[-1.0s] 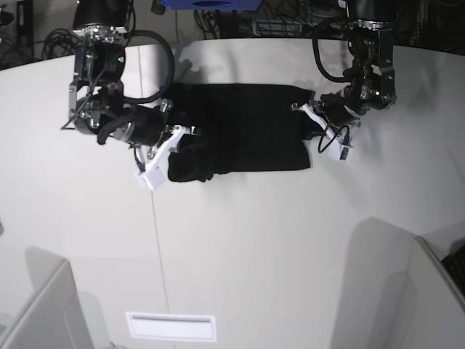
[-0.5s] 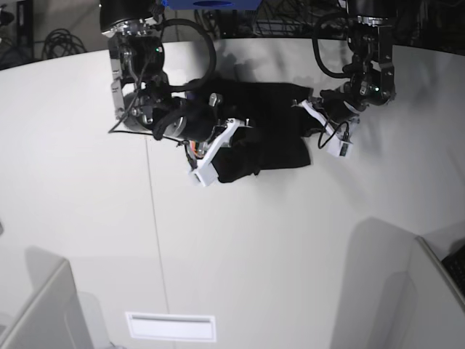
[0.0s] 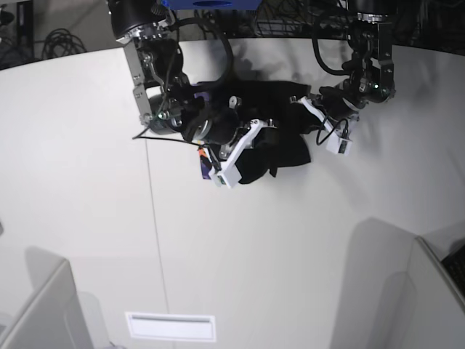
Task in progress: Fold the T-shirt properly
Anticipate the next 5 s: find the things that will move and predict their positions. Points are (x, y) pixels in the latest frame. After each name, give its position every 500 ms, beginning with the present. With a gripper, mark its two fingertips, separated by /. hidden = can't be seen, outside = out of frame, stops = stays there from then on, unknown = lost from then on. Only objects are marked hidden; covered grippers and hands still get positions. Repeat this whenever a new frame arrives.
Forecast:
black T-shirt with sun print: (254, 128) (254, 128) (255, 126) (255, 124) (256, 121) (256, 121) (252, 121) (246, 120) (267, 105) (263, 117) (260, 119)
robot's left gripper: (297, 127)/(297, 127) (300, 127)/(300, 127) (374, 107)/(374, 107) (394, 101)/(394, 101) (396, 101)/(396, 101) (347, 120)/(332, 117) (304, 130)/(280, 126) (285, 136)/(281, 134) (272, 146)/(271, 140) (248, 151)/(249, 146) (250, 152)/(251, 147)
robot's right gripper: (271, 148)/(269, 148) (271, 144)/(268, 144) (273, 140)/(264, 139) (313, 135)/(293, 138) (291, 150)/(288, 151) (230, 159)/(230, 159) (218, 156)/(218, 156) (150, 162)/(150, 162) (121, 144)/(121, 144) (117, 129)/(117, 129) (116, 134)/(116, 134)

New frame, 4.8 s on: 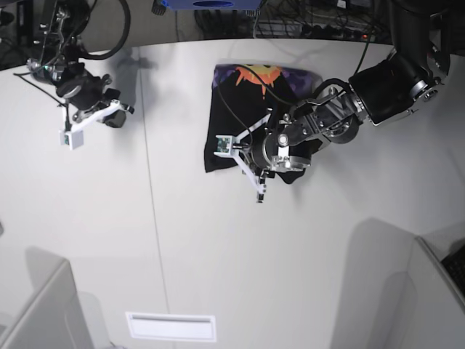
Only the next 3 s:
robot's left gripper: (248, 153)/(249, 147) (250, 155)/(251, 150) (252, 186)/(254, 156) (258, 260)/(250, 226) (365, 130)/(365, 130) outside outside
robot's right gripper: (117, 130)/(117, 130) (117, 135)/(117, 135) (118, 133)/(118, 133) (117, 129)/(117, 129) (79, 70)/(79, 70) outside outside

